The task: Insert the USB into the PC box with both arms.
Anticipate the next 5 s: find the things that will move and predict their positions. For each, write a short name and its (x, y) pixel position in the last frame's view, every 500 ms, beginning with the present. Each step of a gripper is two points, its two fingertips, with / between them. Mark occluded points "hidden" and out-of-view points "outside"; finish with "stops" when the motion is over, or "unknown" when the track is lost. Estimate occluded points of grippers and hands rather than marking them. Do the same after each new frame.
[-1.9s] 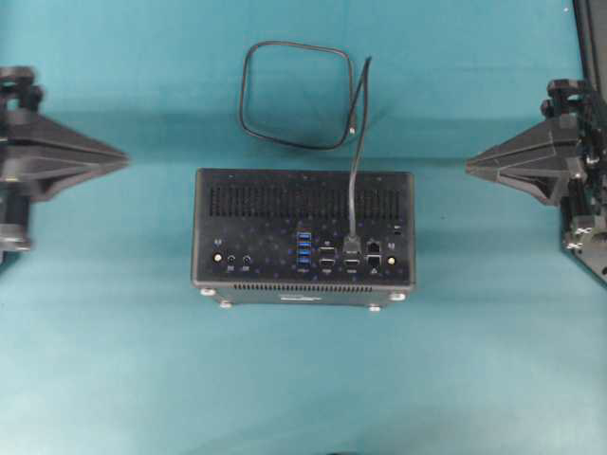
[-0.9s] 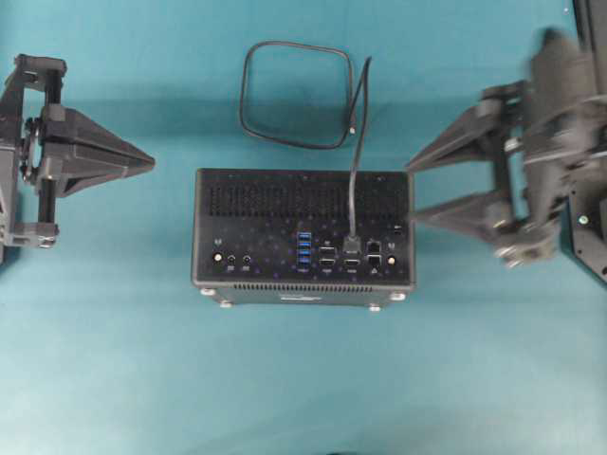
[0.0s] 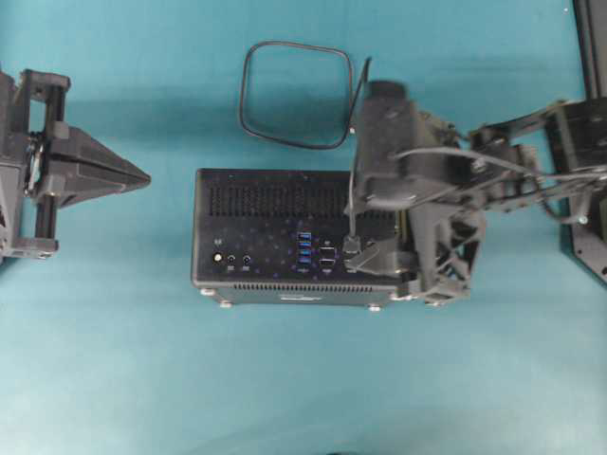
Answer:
black USB cable: (326, 132) (326, 132) (326, 132) (321, 125) (314, 120) (308, 119) (306, 120) (305, 121) stops
robot's right gripper: (354, 273)/(353, 210) (351, 272)/(350, 211) (352, 263)/(352, 220) (352, 247)/(352, 238) (326, 224)/(325, 216) (306, 215)/(305, 207) (304, 224)/(303, 216) (308, 229)/(308, 221) (311, 235)/(310, 227) (309, 241)/(309, 234) (309, 236)/(309, 228)

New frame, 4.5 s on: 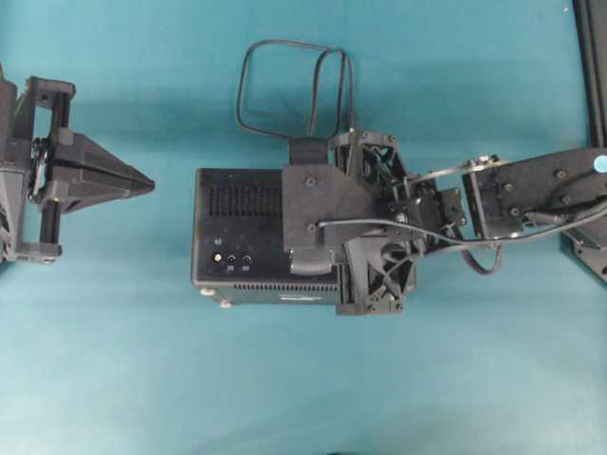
robot's right gripper: (309, 241)/(309, 234) (309, 236)/(309, 228) (306, 247)/(306, 239) (307, 254)/(307, 231) (299, 253)/(300, 206) (301, 234)/(301, 193) (303, 236)/(304, 228) (309, 230)/(310, 223) (313, 237)/(313, 229) (311, 228)/(312, 220) (311, 238)/(311, 231)

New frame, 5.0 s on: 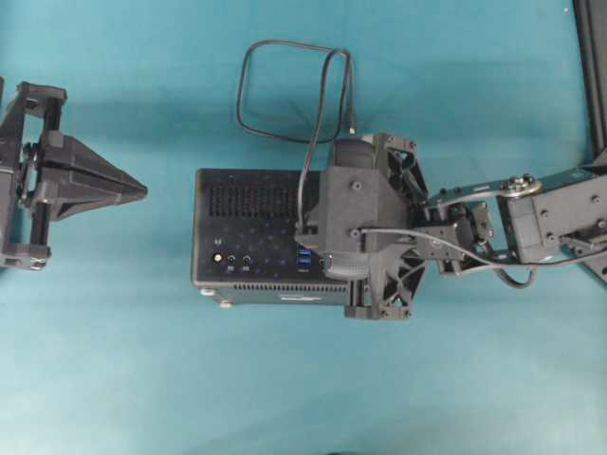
robot's left gripper: (148, 193)/(148, 196) (148, 193)/(148, 196) (148, 193)/(148, 197) (148, 193)/(148, 197) (148, 193)/(148, 197) (148, 193)/(148, 197) (146, 192)/(146, 196) (121, 183)/(121, 187) (127, 189)/(126, 193) stops
robot's right gripper: (311, 238)/(311, 231) (313, 227)/(313, 219) (310, 235)/(311, 227) (310, 231)/(311, 223) (309, 235)/(310, 224) (303, 240)/(307, 191) (323, 230)/(328, 171) (346, 237)/(349, 178) (366, 233)/(368, 174) (381, 243)/(379, 182) (390, 242)/(387, 182)

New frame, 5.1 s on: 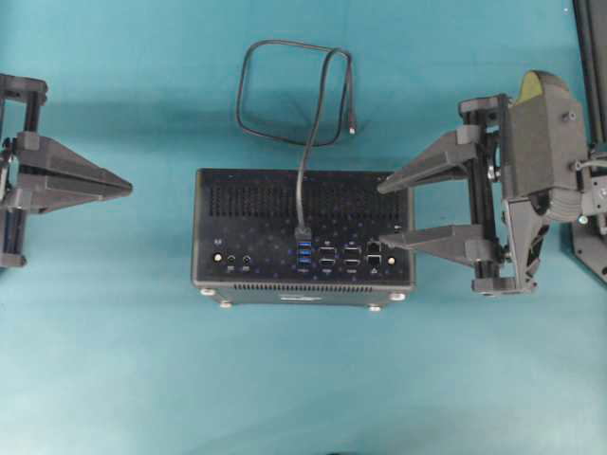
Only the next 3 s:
robot's right gripper: (390, 242)/(388, 183) (392, 241)/(389, 182) (392, 241)/(389, 182) (396, 241)/(393, 182) (410, 234)/(407, 176) stops

